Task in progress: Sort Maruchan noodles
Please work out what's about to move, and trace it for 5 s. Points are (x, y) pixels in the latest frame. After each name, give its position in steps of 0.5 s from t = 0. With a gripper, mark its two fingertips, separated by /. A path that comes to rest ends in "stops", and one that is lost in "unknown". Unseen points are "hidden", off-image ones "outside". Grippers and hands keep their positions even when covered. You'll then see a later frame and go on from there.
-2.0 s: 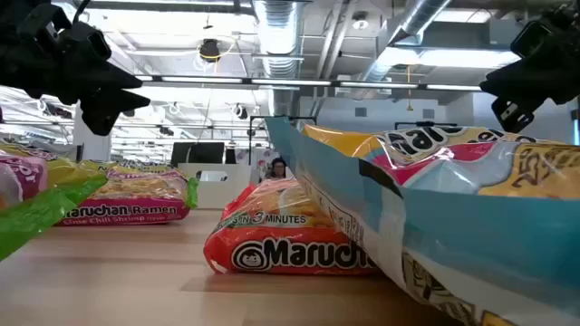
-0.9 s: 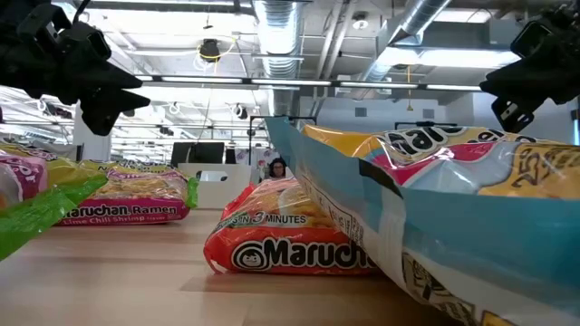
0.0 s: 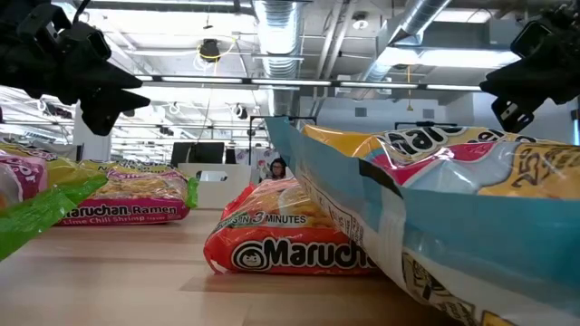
robot's left gripper: (148, 103)/(142, 87) (148, 103)/(142, 87) (148, 103)/(142, 87) (149, 103)/(142, 87) (150, 107)/(148, 87) (152, 107)/(152, 87) (159, 47)/(154, 26) (149, 9)/outside outside (187, 4)/outside (194, 25)/(195, 7)
robot's right gripper: (488, 82)/(480, 92) (488, 82)/(480, 92) (488, 82)/(480, 92) (488, 82)/(480, 92) (486, 76)/(479, 86) (477, 13)/(469, 25) outside outside outside (403, 8)/(407, 33) (380, 70)/(388, 92)

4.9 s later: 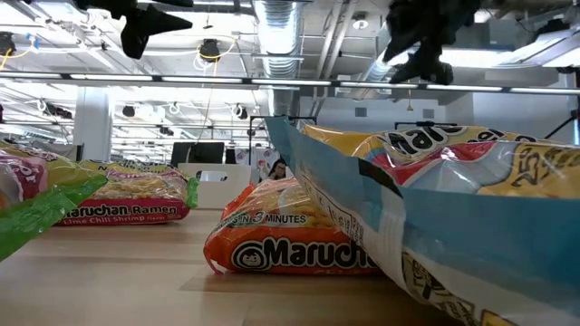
pink and yellow lime chili shrimp ramen packet: hidden hidden hidden hidden hidden hidden hidden (364, 122) (374, 105) (397, 121) hidden
robot's right gripper: (381, 63)/(389, 86) (375, 122)/(386, 141) (361, 164)/(374, 180) (358, 189)/(371, 204) (366, 203)/(368, 205) (371, 200)/(371, 200) (372, 149)/(372, 150) (375, 108)/(375, 109) (388, 83)/(388, 83) (408, 101)/(408, 101) (410, 135)/(411, 135)

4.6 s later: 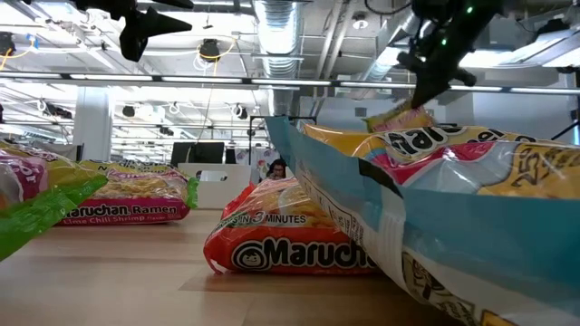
robot's left gripper: (193, 27)/(194, 9) (193, 27)/(195, 9) (193, 27)/(194, 9) (193, 27)/(195, 9) (193, 29)/(195, 11) (194, 26)/(195, 8) (194, 27)/(196, 10) (194, 27)/(195, 10) (194, 27)/(195, 10) (194, 30)/(196, 15) outside
robot's right gripper: (412, 108)/(412, 108) (408, 139)/(408, 139) (405, 154)/(406, 154) (406, 156)/(415, 155) (413, 146)/(424, 145) (423, 145)/(434, 143) (418, 152)/(430, 152) (415, 173)/(426, 172) (414, 171)/(425, 170) (402, 127)/(413, 131) (387, 63)/(394, 73)

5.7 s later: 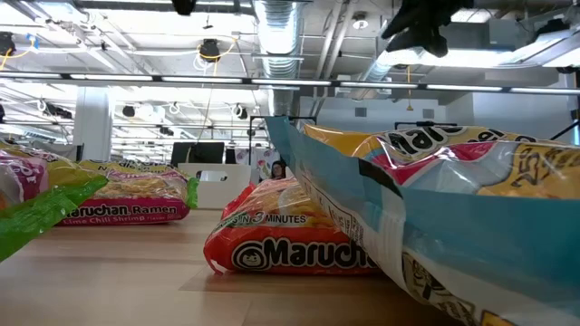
orange chicken ramen packet: (301, 228) (301, 228) (301, 228) (301, 228) (301, 228) (301, 228) (303, 228) (312, 228) (317, 222) (321, 205) (308, 172)
light blue and yellow ramen packet: (458, 217) (458, 217) (458, 217) (458, 217) (458, 217) (458, 217) (461, 219) (476, 225) (480, 225) (478, 231) (471, 241)
robot's left gripper: outside (267, 14)/outside (289, 73)/(290, 44) (296, 132)/(298, 100) (290, 158)/(292, 127) (282, 171)/(282, 144) (291, 189)/(290, 160) (292, 219)/(291, 190) (293, 223)/(293, 215) (295, 174)/(295, 174) (278, 129)/(278, 129)
robot's right gripper: (380, 35)/(385, 49) (376, 15)/(379, 31) (375, 4)/(377, 22) (375, 6)/(377, 24) (376, 8)/(377, 25) (375, 7)/(377, 25) (375, 8)/(377, 25) (376, 7)/(378, 25) stops

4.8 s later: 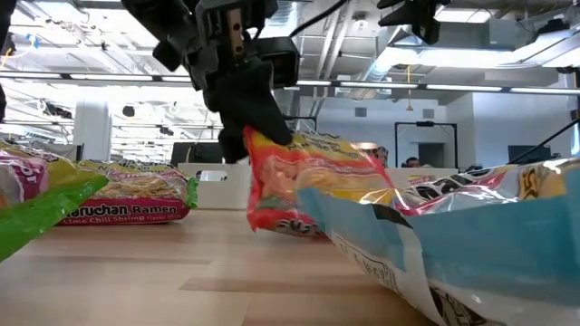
orange chicken ramen packet: (317, 185) (295, 153) (299, 143) (301, 134) (307, 126) (309, 127) (316, 133) (323, 135) (316, 113) (319, 109) (314, 119)
robot's left gripper: (287, 141)/(287, 141) (280, 111)/(280, 111) (278, 105)/(278, 105) (286, 88)/(286, 88) (299, 76)/(299, 76) (303, 79)/(303, 79) (302, 77)/(302, 72) (299, 69)/(301, 57) (264, 63)/(268, 56) (254, 68)/(258, 63) (247, 75)/(251, 71)
robot's right gripper: (377, 5)/(378, 23) (369, 13)/(367, 30) (337, 42)/(328, 53) (328, 87)/(317, 94) (321, 91)/(310, 98) (322, 102)/(320, 103) (323, 105)/(322, 105) (336, 116)/(336, 117) (320, 94)/(320, 94) (328, 93)/(328, 93) (314, 99)/(314, 99)

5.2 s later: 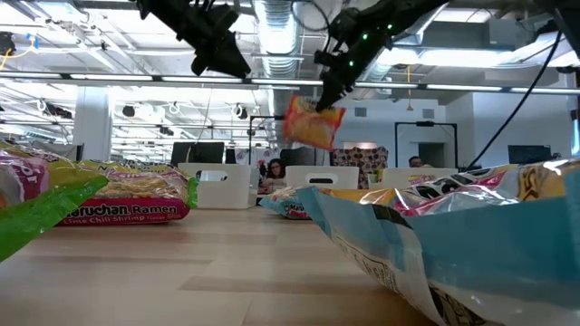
orange chicken ramen packet: (313, 123) (316, 149) (321, 159) (324, 164) (324, 166) (324, 168) (327, 172) (331, 180) stops
robot's left gripper: (245, 77)/(248, 73) (240, 81)/(244, 78) (238, 82)/(241, 80) (237, 84)/(240, 82) (237, 84)/(240, 82) (237, 84)/(240, 82) (237, 84)/(240, 82) (237, 84)/(240, 82) (234, 86)/(238, 84) (229, 87)/(232, 81) (238, 66)/(239, 56)
robot's right gripper: (315, 111)/(315, 111) (317, 141)/(317, 141) (327, 145)/(327, 144) (325, 155)/(326, 154) (324, 146)/(324, 146) (325, 153)/(325, 153) (329, 154)/(329, 153) (326, 154)/(327, 151) (320, 122)/(322, 120) (336, 88)/(339, 87) (349, 53)/(351, 53)

